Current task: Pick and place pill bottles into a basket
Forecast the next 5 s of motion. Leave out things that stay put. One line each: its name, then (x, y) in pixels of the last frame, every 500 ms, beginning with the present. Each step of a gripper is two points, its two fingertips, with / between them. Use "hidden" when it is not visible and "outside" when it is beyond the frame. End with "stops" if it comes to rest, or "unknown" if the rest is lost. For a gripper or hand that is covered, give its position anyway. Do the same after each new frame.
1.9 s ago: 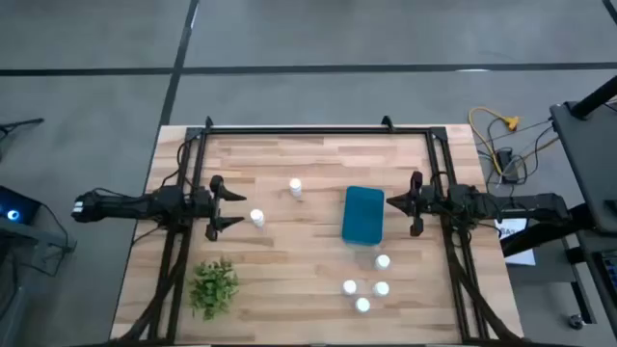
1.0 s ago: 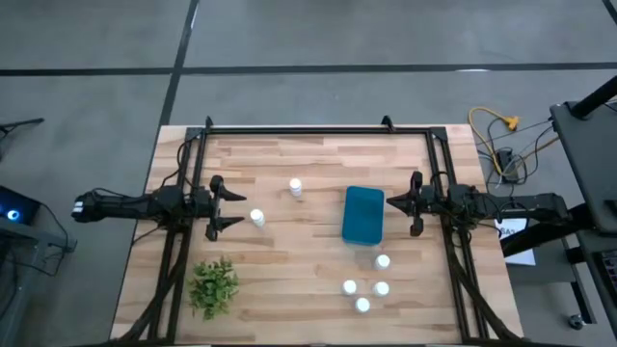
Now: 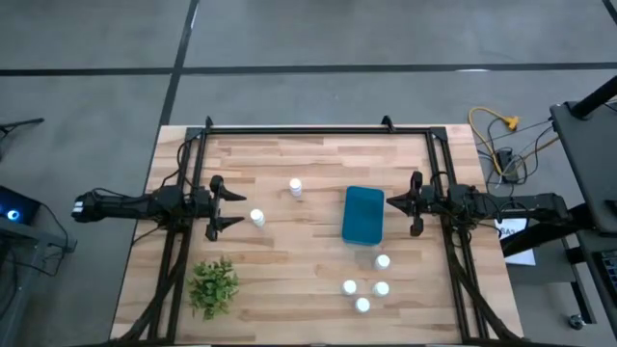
robot's right gripper: (386, 201)/(386, 201) (386, 201)/(386, 201) (386, 201)/(386, 201) (386, 201)/(386, 201) (386, 201)/(386, 201) (386, 201)/(386, 201) (387, 196)/(387, 196) (400, 169)/(400, 169) (402, 173)/(402, 173) (407, 173)/(407, 173) (382, 181)/(382, 181)

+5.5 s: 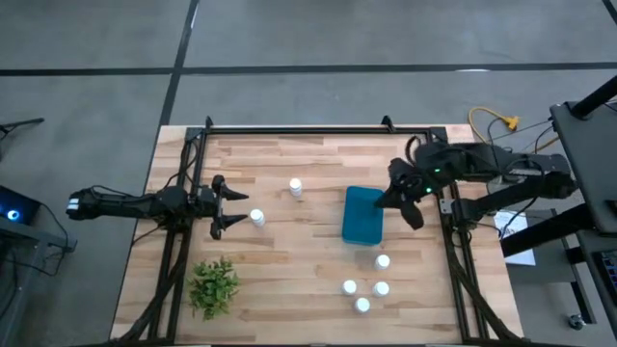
robot's right gripper: (375, 208)/(375, 208) (374, 223)/(374, 223) (381, 236)/(381, 235) (377, 242)/(377, 236) (376, 250)/(377, 240) (380, 262)/(383, 244) (379, 272)/(382, 253) (380, 272)/(383, 254) (379, 267)/(383, 250) stops

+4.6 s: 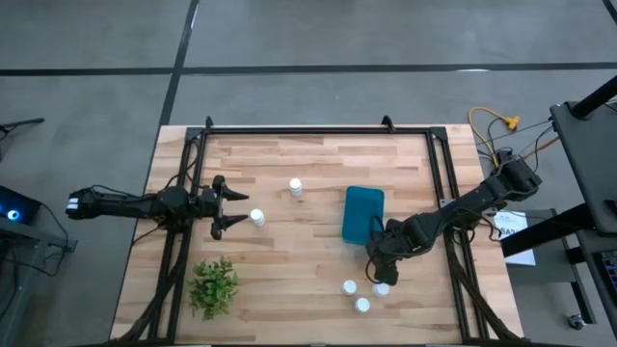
white pill bottle: hidden hidden hidden (372, 261) (368, 261) hidden (376, 226) (368, 228) (368, 232) hidden hidden
robot's right gripper: (379, 267)/(383, 251) (379, 266)/(383, 251) (383, 269)/(386, 256) (383, 267)/(385, 259) (380, 268)/(382, 260) (390, 252)/(391, 243) (389, 229)/(389, 221) (379, 232)/(379, 223) (377, 233)/(377, 225) stops

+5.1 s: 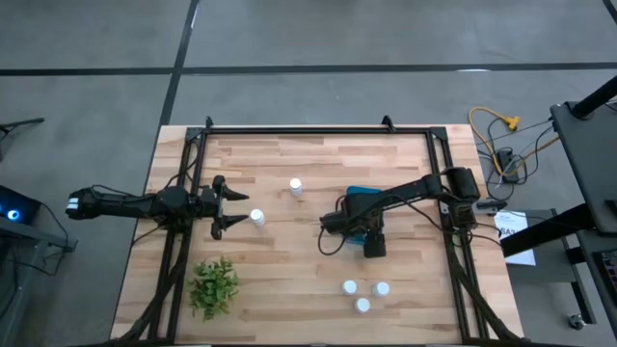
robot's right gripper: (379, 238)/(378, 226) (375, 233)/(376, 221) (369, 243)/(368, 230) (401, 279)/(385, 258) (399, 294)/(382, 275) (384, 301)/(369, 281) (383, 300)/(369, 281) (387, 298)/(373, 280) (385, 296)/(377, 286) (387, 295)/(381, 287) (395, 291)/(388, 282)

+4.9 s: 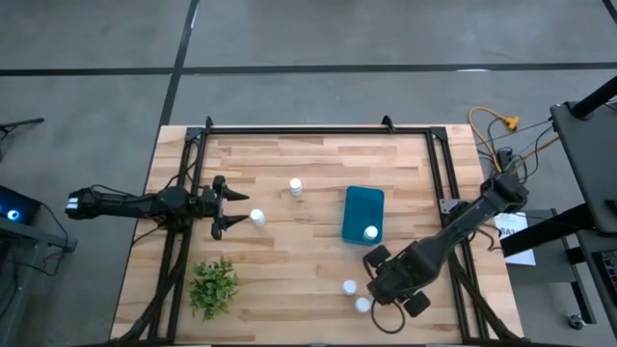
white pill bottle: hidden hidden hidden hidden (381, 223) (374, 211) (369, 200) (367, 192) (365, 195) (367, 199) (369, 200)
robot's right gripper: (392, 293)/(386, 284) (406, 283)/(399, 274) (408, 274)/(401, 265) (392, 245)/(388, 235) (387, 224)/(383, 215) (377, 213)/(375, 204) (370, 196)/(368, 188) (371, 194)/(370, 186) (369, 196)/(367, 187) stops

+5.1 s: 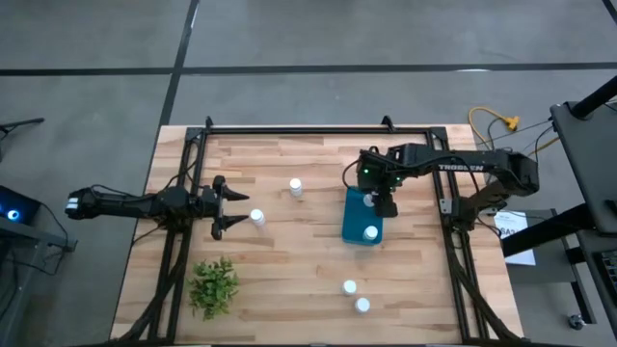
robot's right gripper: (372, 201)/(371, 193) (377, 206)/(376, 198) (375, 205)/(374, 197) (377, 205)/(376, 197) (377, 208)/(375, 198) (374, 206)/(373, 195) (375, 207)/(374, 192) (374, 214)/(371, 196) (371, 248)/(364, 229) (367, 280)/(358, 261) (361, 289)/(352, 271)

